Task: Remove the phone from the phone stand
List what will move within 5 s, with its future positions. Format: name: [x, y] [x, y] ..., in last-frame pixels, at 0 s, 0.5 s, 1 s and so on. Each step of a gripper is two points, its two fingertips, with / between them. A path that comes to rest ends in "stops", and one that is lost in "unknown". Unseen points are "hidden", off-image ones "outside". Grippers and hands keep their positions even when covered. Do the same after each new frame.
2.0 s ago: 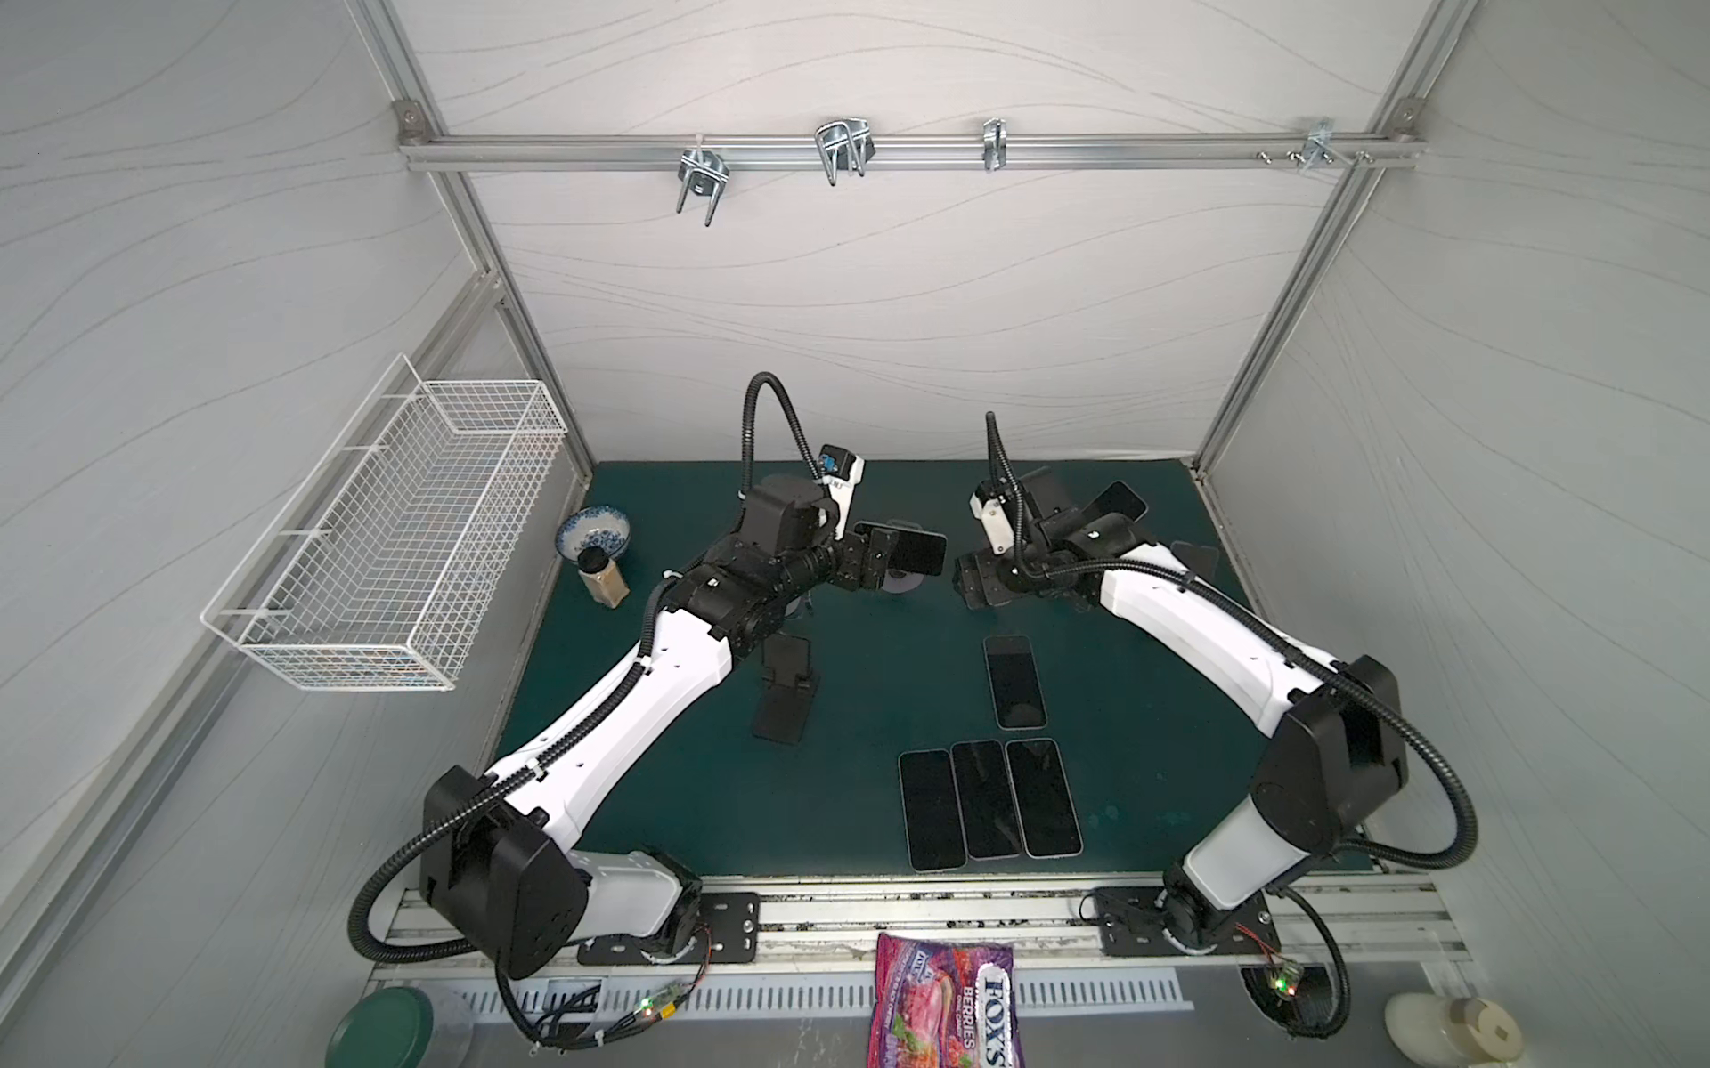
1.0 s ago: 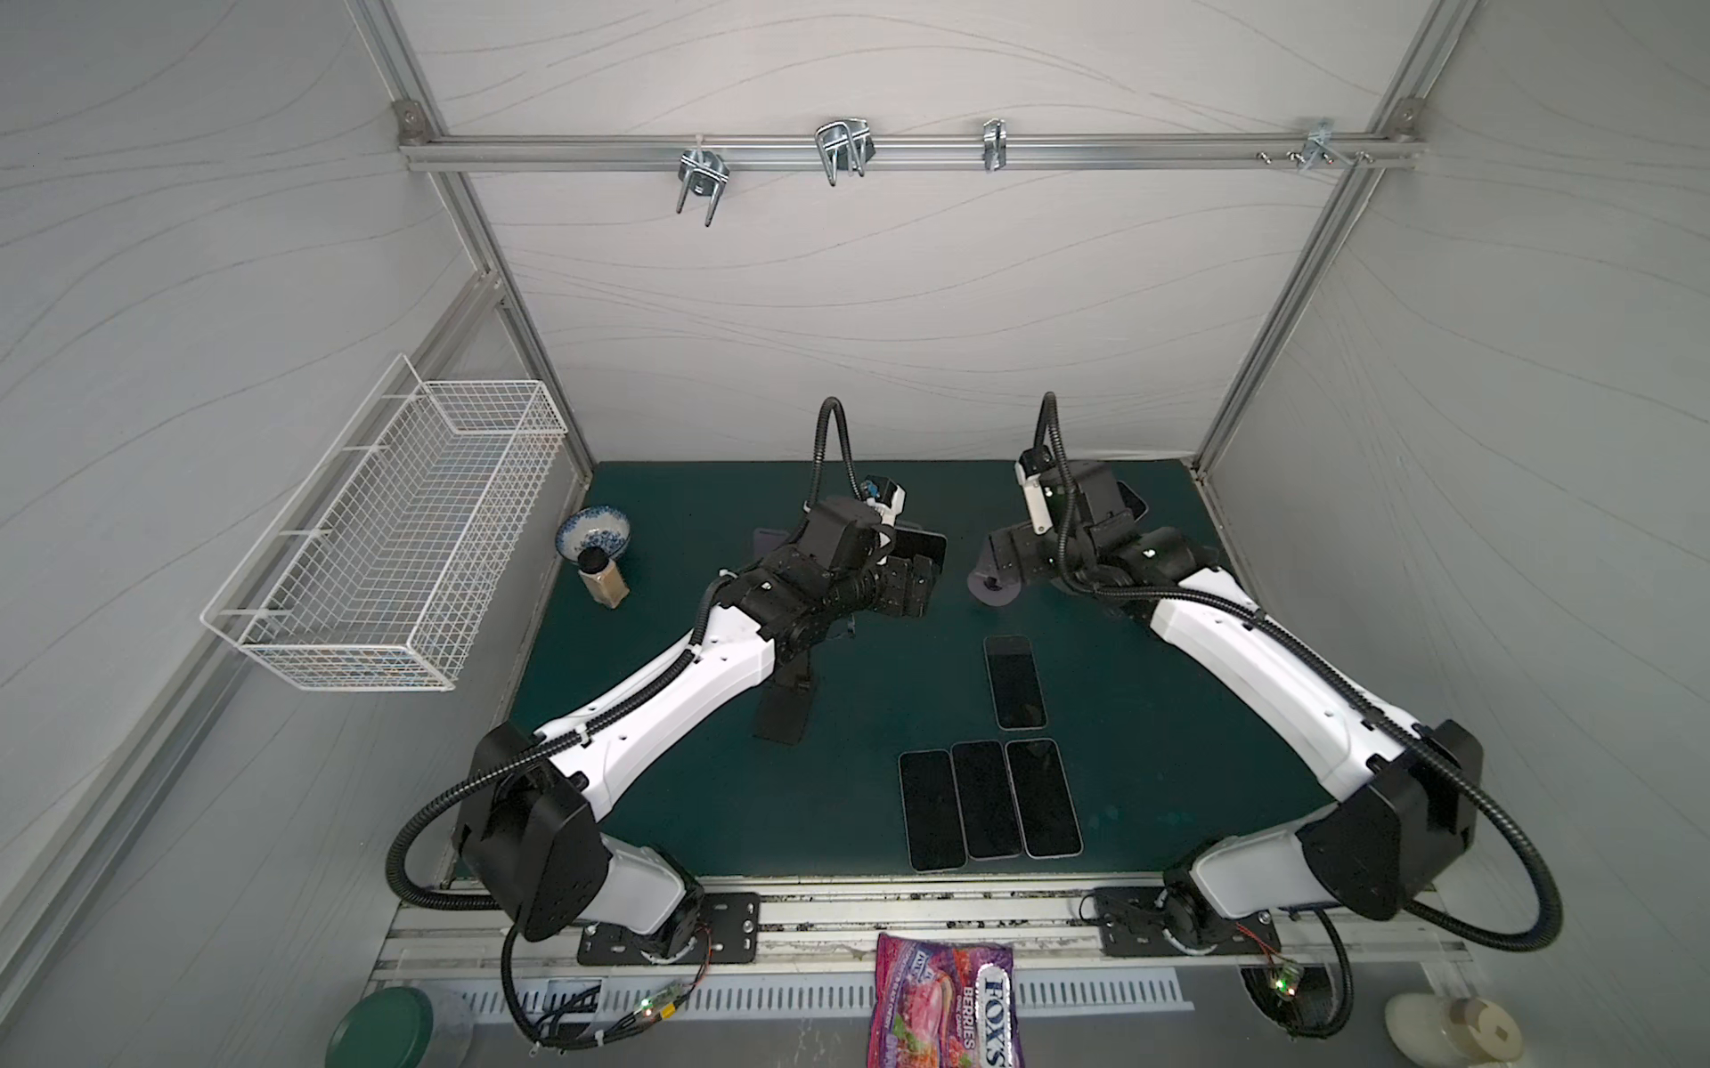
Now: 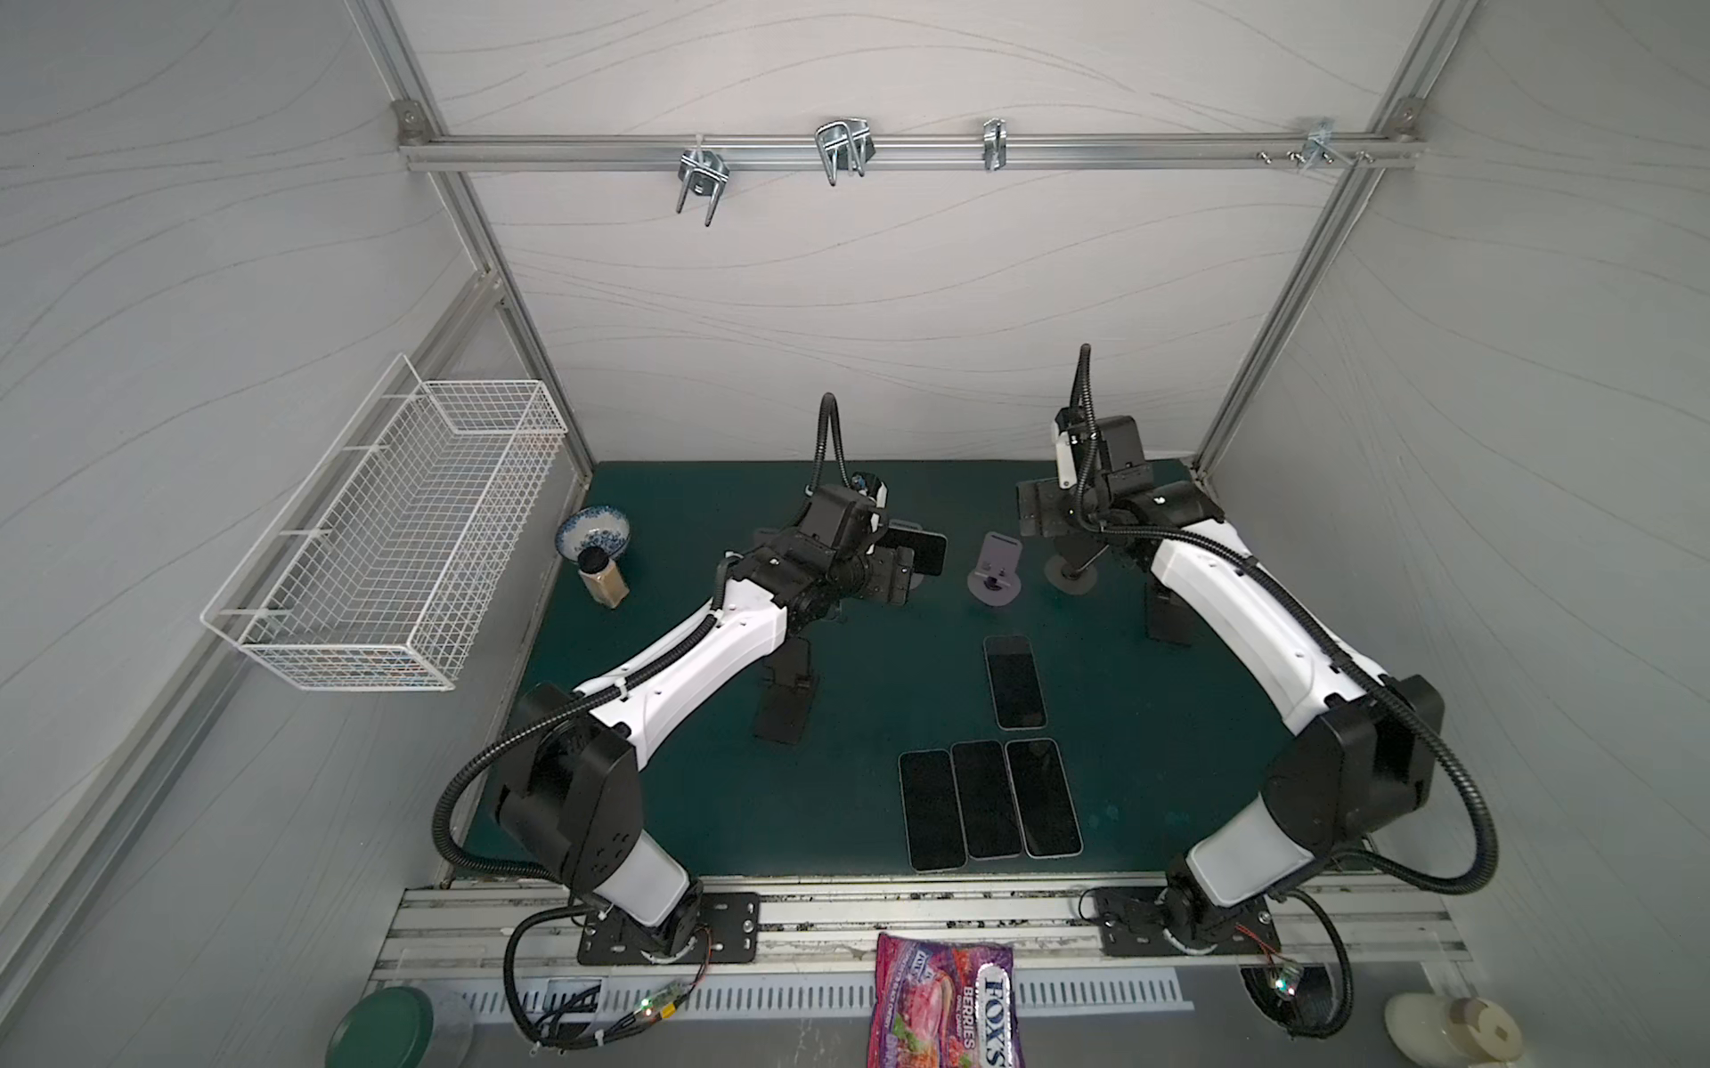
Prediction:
left gripper: [906, 595]/[911, 558] [906, 587]/[911, 550] [906, 578]/[911, 542] [906, 569]/[911, 534] [897, 564]/[901, 530] [888, 560]/[892, 526] [882, 559]/[889, 526] [875, 558]/[885, 526] stops
right gripper: [1023, 526]/[1021, 489] [1012, 530]/[1007, 495] [1000, 535]/[994, 501] [989, 539]/[981, 507] [966, 547]/[954, 519] [948, 553]/[932, 529] stops

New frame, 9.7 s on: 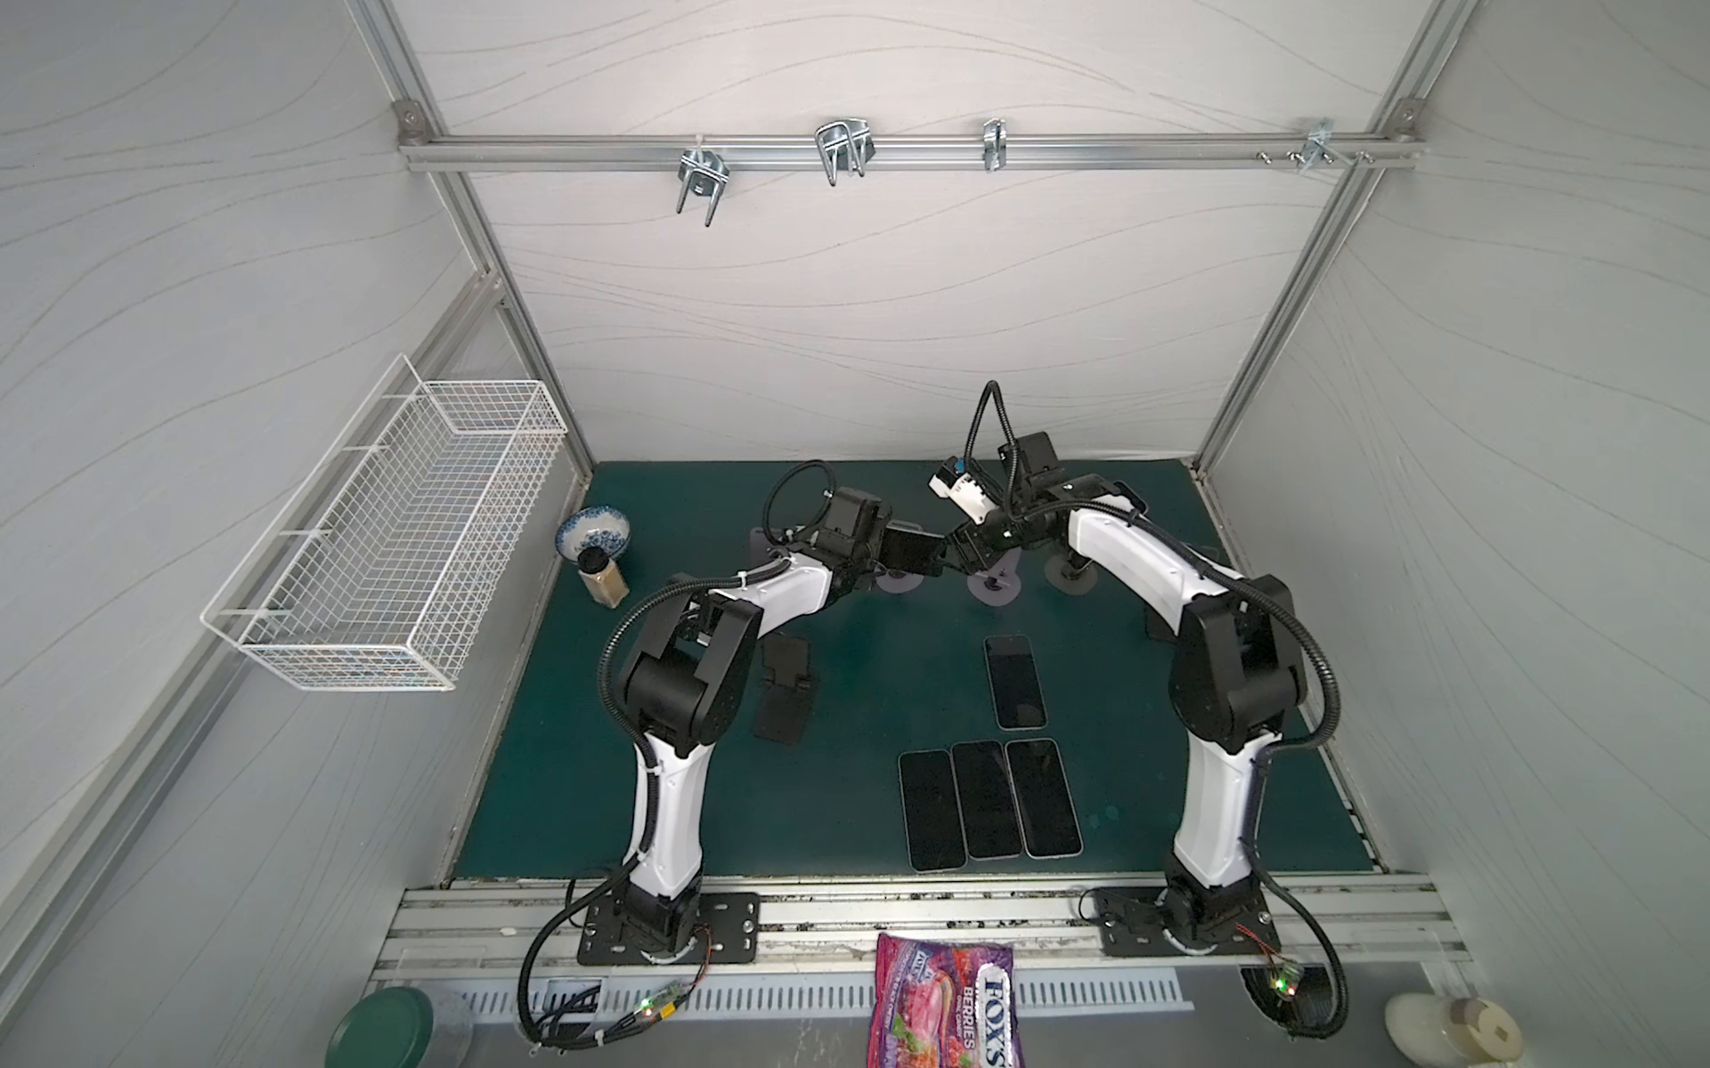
black smartphone: [906, 547] [906, 547] [906, 541] [899, 521] [893, 515] [908, 571] [920, 635] [923, 680] [928, 709] [934, 708] [955, 683]
left gripper: [887, 547]/[890, 537] [887, 547]/[890, 537] [886, 541]/[888, 530] [876, 521]/[879, 510] [866, 510]/[870, 499] [882, 556]/[888, 546] [900, 615]/[904, 604] [908, 657]/[911, 647] [918, 681]/[920, 671] [929, 680]/[929, 669] [950, 661]/[950, 650]
right gripper: [959, 571]/[940, 547] [959, 571]/[940, 547] [961, 563]/[942, 539] [967, 547]/[948, 521] [991, 562]/[969, 533] [1033, 614]/[1008, 581] [1065, 647]/[1040, 614] [1084, 662]/[1060, 630] [1091, 673]/[1067, 641] [1095, 685]/[1071, 653] [1093, 693]/[1069, 661]

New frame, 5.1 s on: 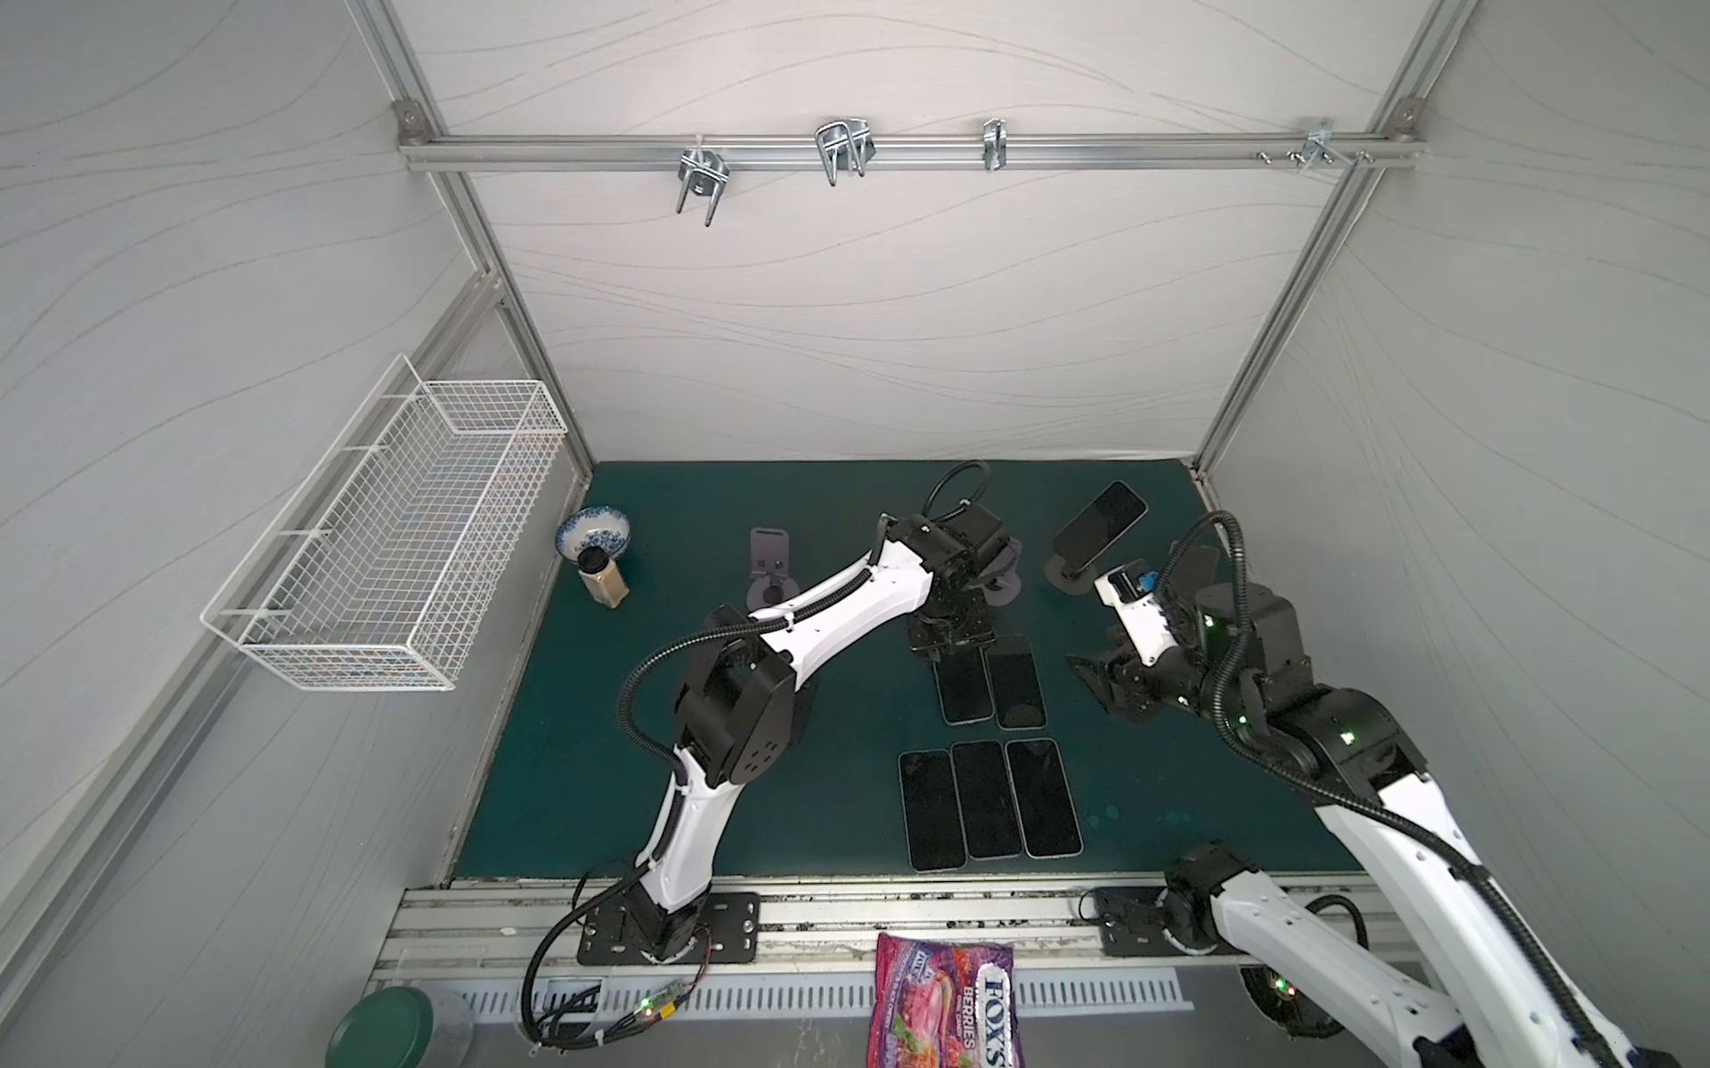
left gripper: [954, 657]/[954, 646] [957, 646]/[957, 635] [957, 646]/[962, 627] [954, 643]/[962, 622] [959, 587]/[959, 547] [945, 617]/[955, 581] [930, 647]/[950, 614] [934, 649]/[959, 617] [954, 647]/[979, 615] stops
right gripper: [1093, 694]/[1069, 662] [1098, 694]/[1074, 659] [1095, 692]/[1071, 659] [1085, 678]/[1063, 646] [1095, 646]/[1079, 611] [1103, 611]/[1096, 575] [1111, 575]/[1113, 538] [1124, 543]/[1134, 505] [1110, 515]/[1123, 481] [1089, 511]/[1084, 485] [1089, 514]/[1077, 490]

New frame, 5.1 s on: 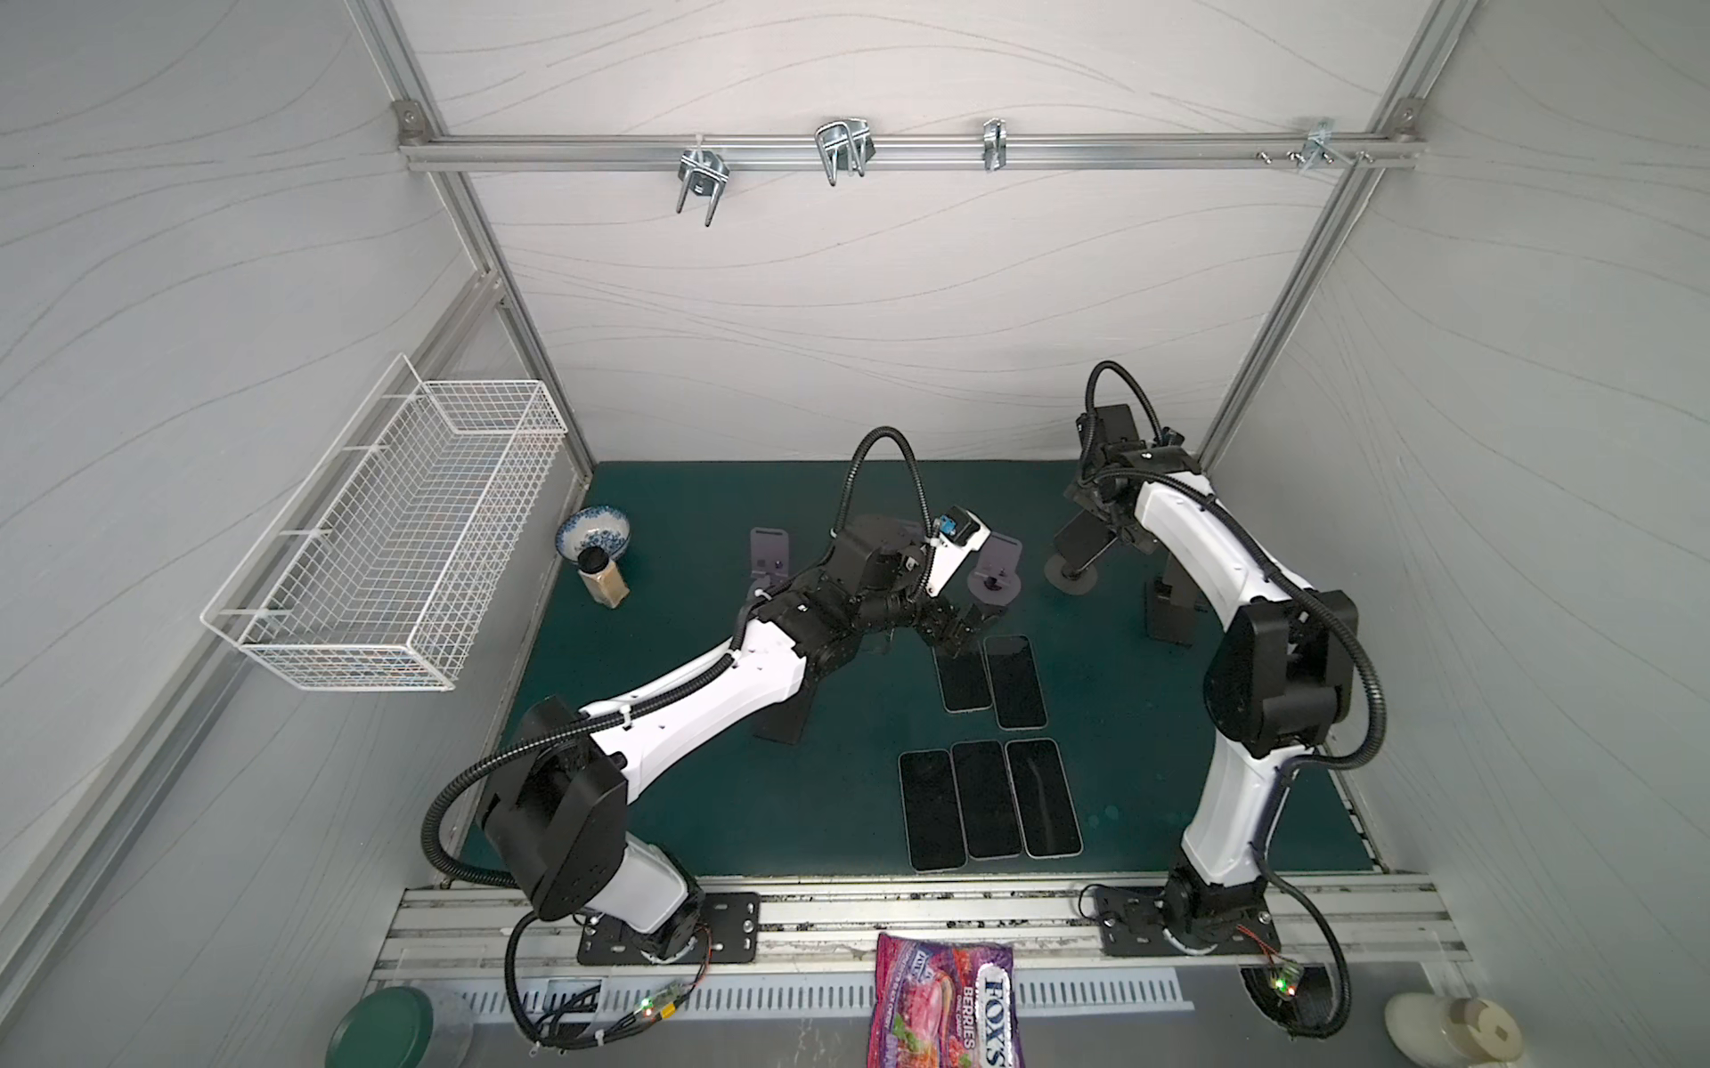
right gripper: [1090, 515]/[1077, 491] [1101, 518]/[1090, 491] [1106, 518]/[1095, 491] [1111, 518]/[1101, 491] [1114, 518]/[1103, 494] [1114, 516]/[1105, 496] stops

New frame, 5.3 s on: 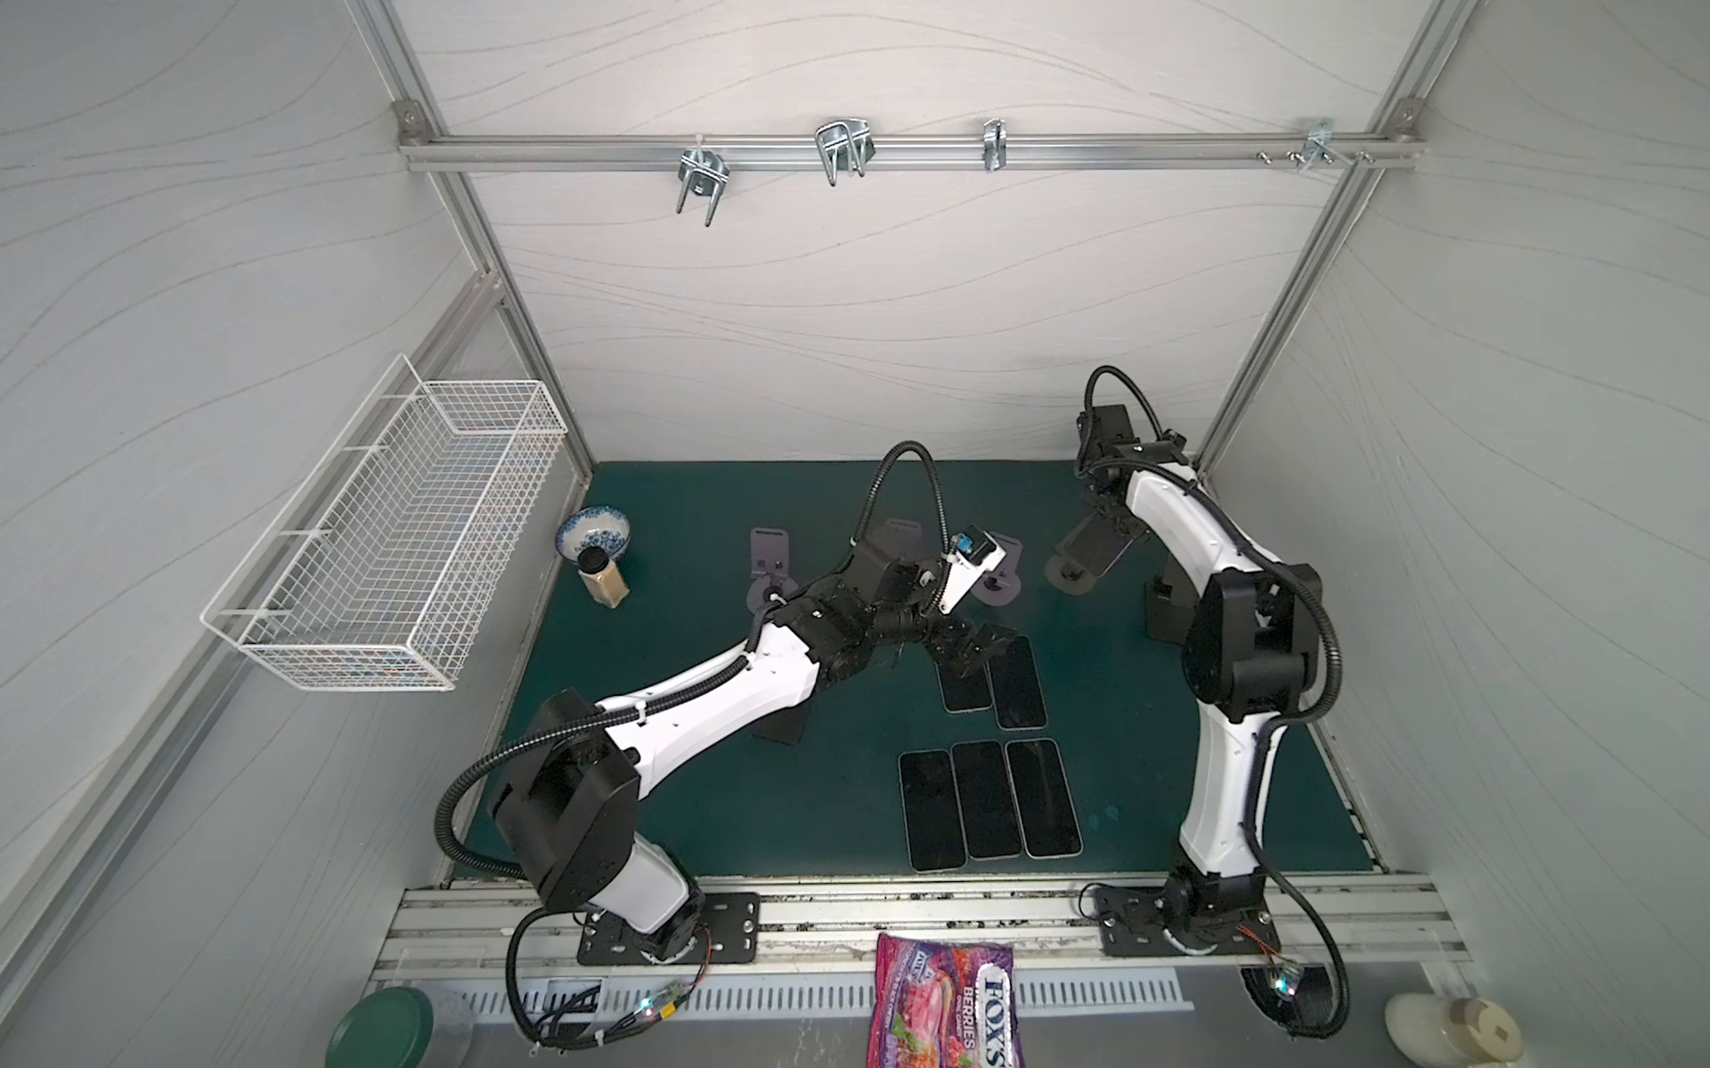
black smartphone: [1103, 531] [1119, 523] [1129, 521] [1120, 533] [1078, 570] [1039, 605] [1015, 629] [988, 644] [958, 660] [927, 682] [914, 689]
left gripper: [975, 673]/[1002, 641] [960, 667]/[985, 634] [937, 658]/[960, 620] [911, 649]/[930, 607] [902, 650]/[915, 606] [894, 655]/[901, 609] [878, 667]/[884, 619] [861, 681]/[867, 633] [845, 699]/[850, 650] [813, 731]/[819, 678] [804, 742]/[810, 689]
right gripper: [1120, 518]/[1114, 507] [1133, 508]/[1128, 497] [1142, 504]/[1137, 493] [1136, 514]/[1131, 504] [1090, 550]/[1085, 539] [1048, 583]/[1043, 572] [1021, 605]/[1017, 595] [992, 620]/[989, 609] [960, 636]/[957, 625] [927, 658]/[925, 647] [914, 665]/[911, 654]

